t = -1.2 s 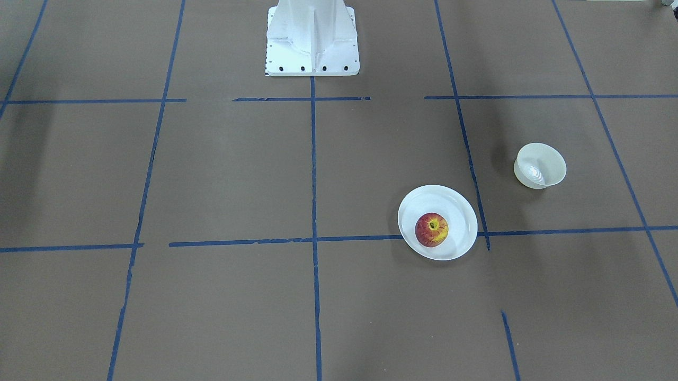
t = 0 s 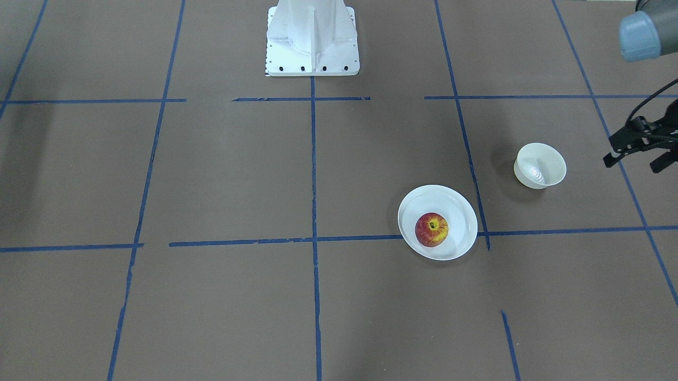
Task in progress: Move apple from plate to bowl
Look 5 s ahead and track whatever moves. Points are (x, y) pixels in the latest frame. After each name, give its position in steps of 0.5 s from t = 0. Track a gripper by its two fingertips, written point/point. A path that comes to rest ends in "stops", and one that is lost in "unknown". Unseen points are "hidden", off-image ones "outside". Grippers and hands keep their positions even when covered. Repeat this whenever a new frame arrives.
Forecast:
red-yellow apple: (431, 230) (431, 230) (431, 230) (431, 230) (431, 230) (433, 231) (434, 233) (469, 207) (518, 168) (533, 162) (537, 166)
robot's left gripper: (653, 170)/(610, 165) (529, 178)/(488, 175) (474, 195)/(435, 195) (461, 220)/(423, 222) (453, 223)/(417, 226) (446, 228)/(410, 231) (443, 233)/(416, 235) (477, 210)/(448, 210) (529, 163)/(500, 161) (552, 162)/(525, 160) (556, 164)/(529, 163)

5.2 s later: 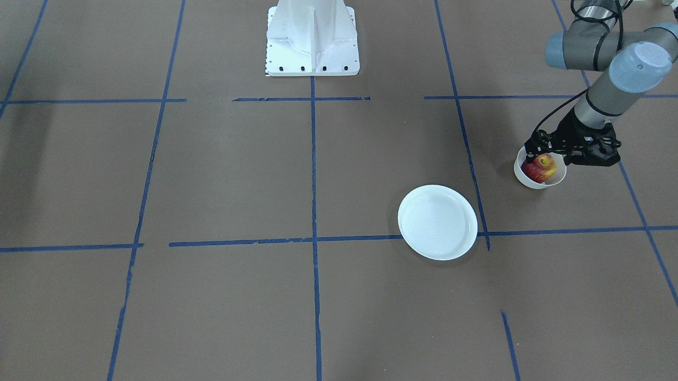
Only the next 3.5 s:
robot's left gripper: (561, 163)/(527, 161) (571, 166)/(535, 161) (641, 186)/(594, 179) outside outside outside outside outside

